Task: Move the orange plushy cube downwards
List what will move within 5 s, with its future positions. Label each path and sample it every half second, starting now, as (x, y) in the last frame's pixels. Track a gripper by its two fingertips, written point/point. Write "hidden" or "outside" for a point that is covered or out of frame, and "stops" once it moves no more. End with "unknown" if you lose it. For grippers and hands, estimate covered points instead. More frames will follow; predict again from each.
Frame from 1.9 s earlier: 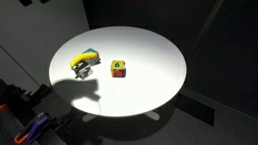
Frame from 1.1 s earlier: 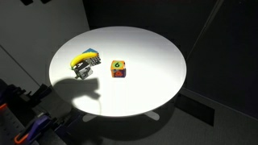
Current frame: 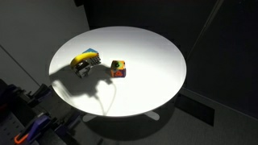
gripper: (79, 7)/(65, 0) (94, 21)/(80, 14) (103, 33)/(88, 27) (104, 34)/(88, 28) (108, 43)/(92, 37) (117, 52)/(101, 48) (123, 52)/(107, 49) (127, 54)/(111, 53) (128, 61)/(113, 61) (128, 63)/(113, 63) (127, 64)/(113, 64)

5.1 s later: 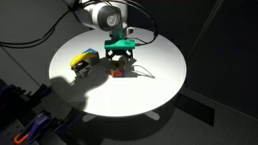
orange plush cube: (118, 69) (118, 69) (118, 69) (117, 69) (118, 70) (120, 69) (118, 64) (115, 60) (113, 57) (112, 57) (109, 58)
gripper: (127, 63)/(113, 63) (127, 64)/(112, 63) (125, 65)/(111, 64) (125, 67)/(110, 66) (124, 68)/(114, 68) (124, 68)/(117, 66) (121, 62)/(116, 60) (116, 57)/(112, 53) (112, 54)/(110, 50) (112, 55)/(110, 51) (108, 55)/(105, 52)

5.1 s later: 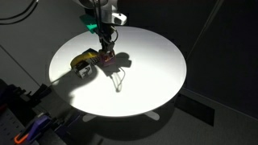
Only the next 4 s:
orange plush cube: (107, 58) (105, 63) (103, 69) (101, 74) (99, 78) stops
gripper: (107, 55)/(104, 52) (105, 61)/(102, 57) (101, 72)/(99, 68) (98, 79)/(96, 74) (99, 80)/(95, 70) (101, 77)/(94, 68) (106, 69)/(95, 63) (104, 62)/(91, 58) (97, 58)/(83, 54)

